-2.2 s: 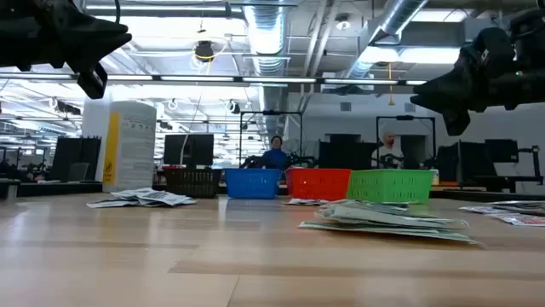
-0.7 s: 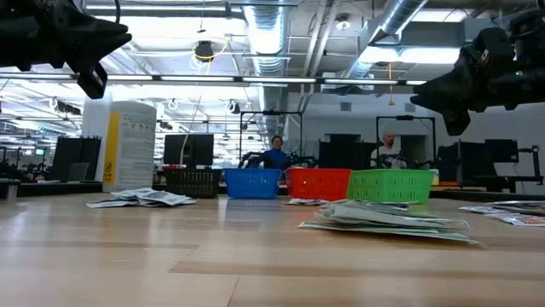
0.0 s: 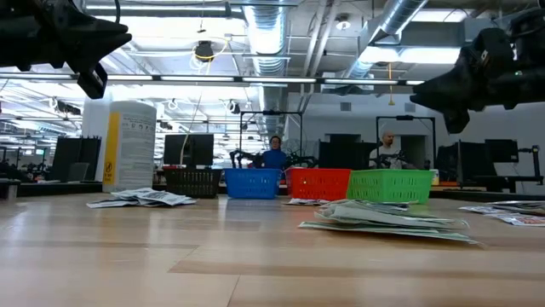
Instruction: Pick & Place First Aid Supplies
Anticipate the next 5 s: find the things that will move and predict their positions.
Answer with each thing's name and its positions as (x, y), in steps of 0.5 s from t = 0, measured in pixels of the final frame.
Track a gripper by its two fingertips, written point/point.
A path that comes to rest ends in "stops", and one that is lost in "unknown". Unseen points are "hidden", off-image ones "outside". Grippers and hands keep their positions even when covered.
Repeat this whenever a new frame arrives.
robot's left gripper: (131, 37)/(128, 32) (128, 9)/(124, 3) (133, 15)/(130, 9) (169, 55)/(168, 52) (194, 103)/(194, 103) (186, 117)/(184, 116) (157, 159)/(155, 157) (156, 157)/(153, 154) (169, 150)/(162, 151) (171, 179)/(165, 183) (172, 179)/(166, 182)
robot's right gripper: (411, 92)/(409, 99) (420, 34)/(418, 41) (425, 19)/(422, 28) (386, 59)/(385, 64) (370, 78)/(370, 81) stops

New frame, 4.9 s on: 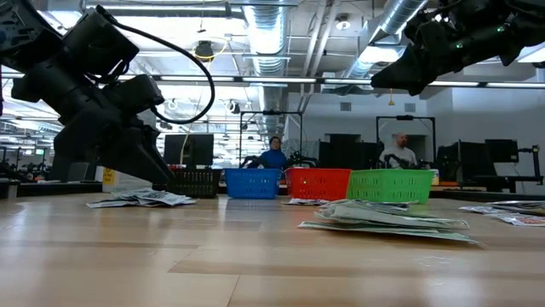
small white packet: (164, 198) (164, 198) (164, 198) (162, 200) (161, 200) (160, 200) (158, 200) (163, 200) (168, 198) (179, 178) (202, 113)
robot's left gripper: (172, 179)/(166, 182) (170, 181)/(164, 182) (155, 192)/(147, 194) (153, 193)/(142, 198) (151, 194)/(138, 200) (139, 196)/(122, 200) (143, 213)/(126, 218) (145, 211)/(136, 214) (154, 201)/(148, 202) (168, 189)/(162, 190) (200, 106)/(201, 106)

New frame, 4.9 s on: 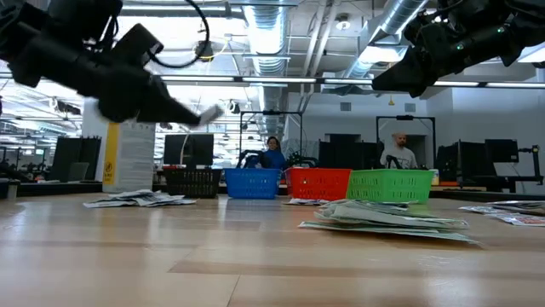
small white packet: (204, 118) (198, 96) (202, 121) (198, 142) hidden hidden hidden hidden hidden hidden hidden
robot's left gripper: (200, 118)/(199, 119) (195, 99)/(197, 100) (197, 126)/(199, 126) (192, 146)/(195, 146) (191, 145)/(197, 145) (190, 145)/(199, 146) (201, 143)/(208, 145) (180, 128)/(178, 125) (146, 168)/(145, 166) (136, 193)/(134, 196) (134, 201)/(133, 205)

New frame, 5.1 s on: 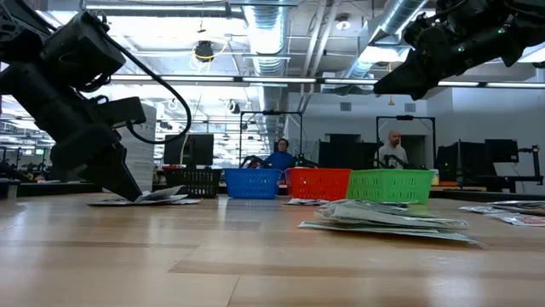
small white packet: (139, 197) (149, 190) (159, 183) (180, 152) (203, 113) (202, 117) (200, 130) (199, 145) hidden hidden hidden
robot's left gripper: (135, 200)/(133, 203) (136, 198)/(135, 199) (147, 190)/(146, 190) (177, 159)/(176, 159) (204, 110)/(206, 111) (201, 118)/(204, 118) (202, 132)/(204, 132) (206, 140)/(209, 141) (203, 141)/(211, 142) (210, 138)/(216, 138) (197, 137)/(196, 137)

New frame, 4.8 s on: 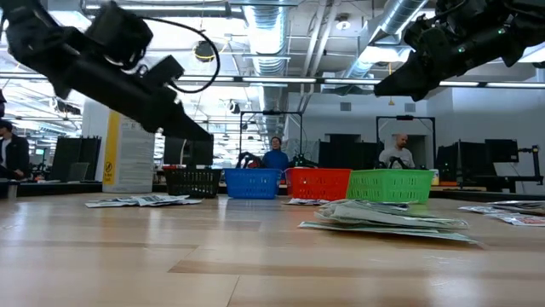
small white packet: (163, 199) (163, 199) (165, 199) (168, 199) (172, 199) (173, 199) (173, 199) (174, 199) (174, 199) (182, 173) (194, 121)
robot's left gripper: (206, 137)/(208, 139) (178, 162)/(176, 161) (163, 194)/(159, 197) (159, 206)/(156, 211) (163, 204)/(161, 206) (181, 165)/(180, 166) (182, 154)/(180, 154) (164, 201)/(163, 203) (166, 201)/(166, 201) (177, 183)/(176, 183) (198, 98)/(198, 99)

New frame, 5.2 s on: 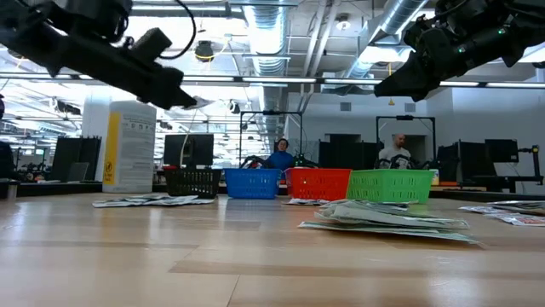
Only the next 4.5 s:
small white packet: (196, 103) (194, 126) hidden hidden hidden hidden hidden hidden hidden hidden
robot's left gripper: (194, 104)/(195, 104) (195, 126)/(196, 126) (196, 130)/(201, 131) (202, 130)/(207, 130) (208, 134)/(208, 133) (188, 150)/(181, 148) (176, 191)/(172, 192) (176, 205)/(171, 207) stops

